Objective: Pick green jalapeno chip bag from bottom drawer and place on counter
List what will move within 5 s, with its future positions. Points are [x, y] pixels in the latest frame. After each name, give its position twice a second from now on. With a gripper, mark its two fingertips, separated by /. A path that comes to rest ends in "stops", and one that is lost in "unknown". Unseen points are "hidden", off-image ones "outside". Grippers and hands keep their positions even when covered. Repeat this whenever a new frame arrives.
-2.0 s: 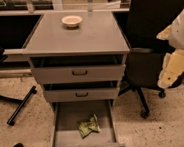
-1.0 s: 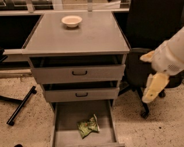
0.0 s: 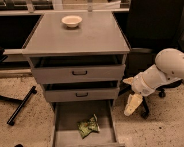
robot gripper: [123, 81]/[126, 114] [116, 89]/[117, 120] [104, 107]/[103, 134] [102, 107]/[101, 133] [99, 107]/[98, 132] [97, 108]/[96, 133] [96, 112]/[95, 135] [90, 115]/[90, 137] [84, 117]/[84, 138] [82, 120]/[82, 136] [80, 122]/[80, 134]

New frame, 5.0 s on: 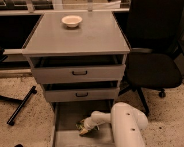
green jalapeno chip bag: [87, 126] [90, 125] [92, 122] [91, 117] [91, 112] [89, 109] [85, 111] [83, 108] [80, 99] [77, 78] [74, 61]
robot gripper: [80, 122]/[80, 134] [82, 124]/[82, 129] [83, 121]/[83, 124] [82, 116]/[82, 119] [81, 110]/[81, 114] [78, 108]/[78, 111] [72, 110]/[72, 114] [71, 107]/[70, 112] [68, 98]/[68, 103] [63, 77]/[63, 83] [60, 59]/[60, 66]

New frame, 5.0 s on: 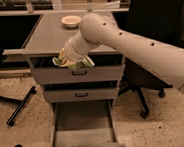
green jalapeno chip bag: [74, 61] [73, 51] [71, 42] [68, 30] [64, 13] [65, 12] [66, 11] [73, 27] [76, 34] [75, 36] [75, 39]
robot gripper: [60, 59]/[60, 66] [58, 50]/[59, 57] [56, 41]/[58, 48] [53, 29]/[56, 36] [48, 13]/[52, 20] [50, 11]/[54, 18] [51, 10]/[55, 17] [60, 25]/[62, 32] [62, 32]/[64, 39] [60, 28]/[67, 42] [58, 25]/[70, 45]

